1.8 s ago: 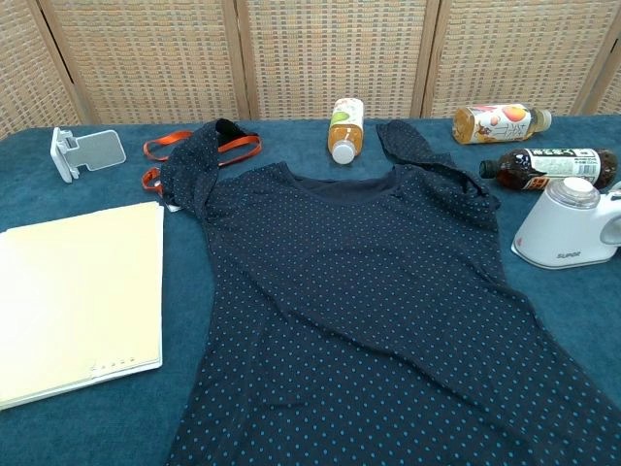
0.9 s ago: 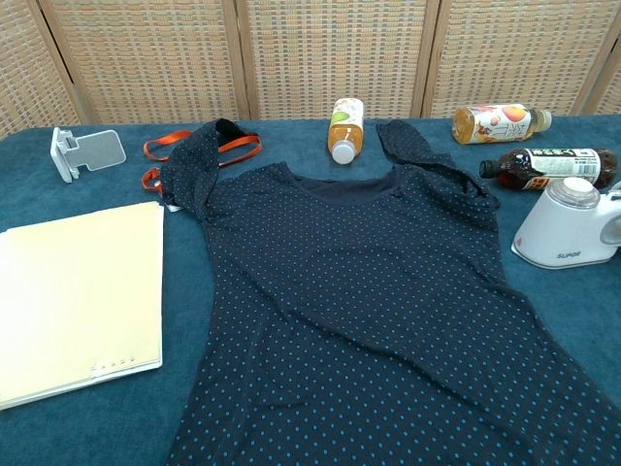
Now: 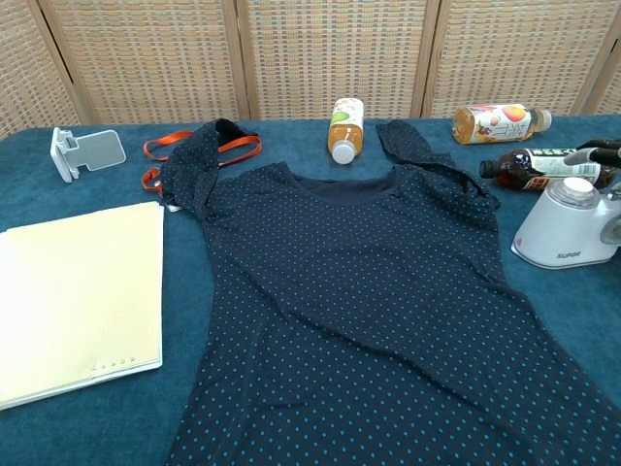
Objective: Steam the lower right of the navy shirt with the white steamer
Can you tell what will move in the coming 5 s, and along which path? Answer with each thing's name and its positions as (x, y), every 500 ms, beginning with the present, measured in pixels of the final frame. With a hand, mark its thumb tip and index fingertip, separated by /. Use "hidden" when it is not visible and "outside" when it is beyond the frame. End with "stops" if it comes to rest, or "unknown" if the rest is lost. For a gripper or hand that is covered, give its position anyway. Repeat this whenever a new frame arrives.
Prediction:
white handheld steamer: (574, 224) (565, 219) (551, 202) (564, 148) (550, 103) (456, 135) (362, 247) (355, 319) (407, 304) (454, 285) (433, 310)
five-fingered robot hand: (619, 226)/(565, 160) (611, 220)/(548, 151) (590, 205)/(559, 161) (606, 152)/(583, 105) (596, 106)/(570, 57) (502, 129)/(461, 84) (403, 226)/(351, 190) (396, 291)/(338, 258) (447, 282)/(394, 248) (494, 269)/(447, 234) (475, 291)/(425, 254)

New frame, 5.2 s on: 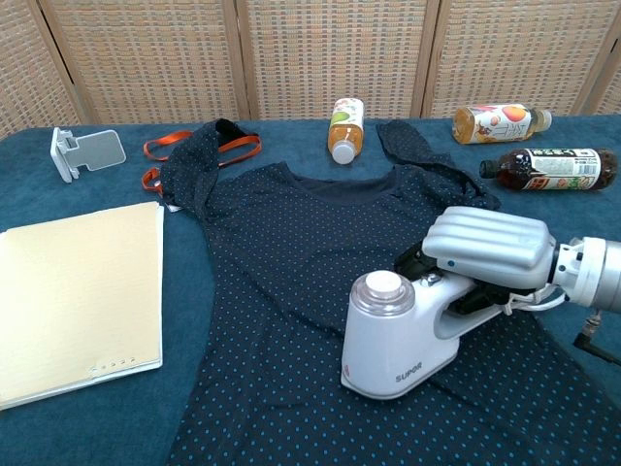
white handheld steamer: (408, 331) (378, 375) (441, 321) (466, 289) (425, 345) (419, 408) (466, 310) (457, 176) (408, 186) (391, 237) (386, 301)
five-fingered robot hand: (451, 309)/(398, 270) (427, 338)/(360, 300) (487, 296)/(430, 262) (509, 277)/(463, 239) (472, 319)/(414, 280) (472, 361)/(398, 323) (509, 284)/(454, 249) (500, 177)/(472, 138) (450, 183)/(420, 153) (430, 232)/(402, 202) (430, 285)/(387, 248)

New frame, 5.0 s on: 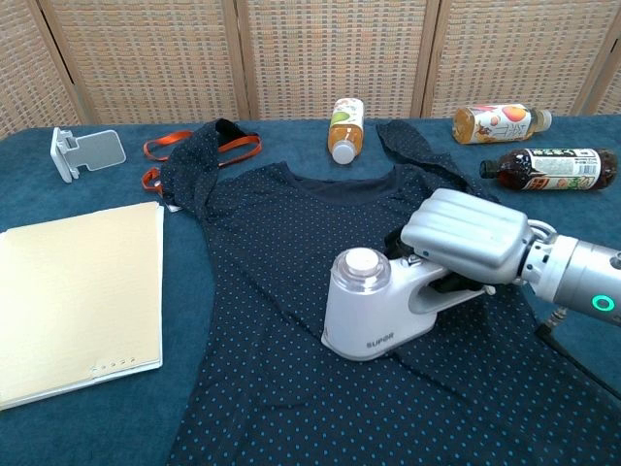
white handheld steamer: (386, 301) (390, 378) (411, 326) (440, 267) (419, 295) (399, 348) (409, 263) (508, 172) (552, 180) (554, 209) (557, 219)
five-fingered robot hand: (430, 285)/(387, 248) (441, 346)/(379, 305) (453, 300)/(402, 261) (474, 249)/(436, 216) (458, 274)/(415, 237) (443, 314)/(387, 275) (454, 242)/(406, 201) (553, 158)/(516, 122) (593, 168)/(554, 131) (592, 196)/(534, 148) (610, 202)/(555, 143)

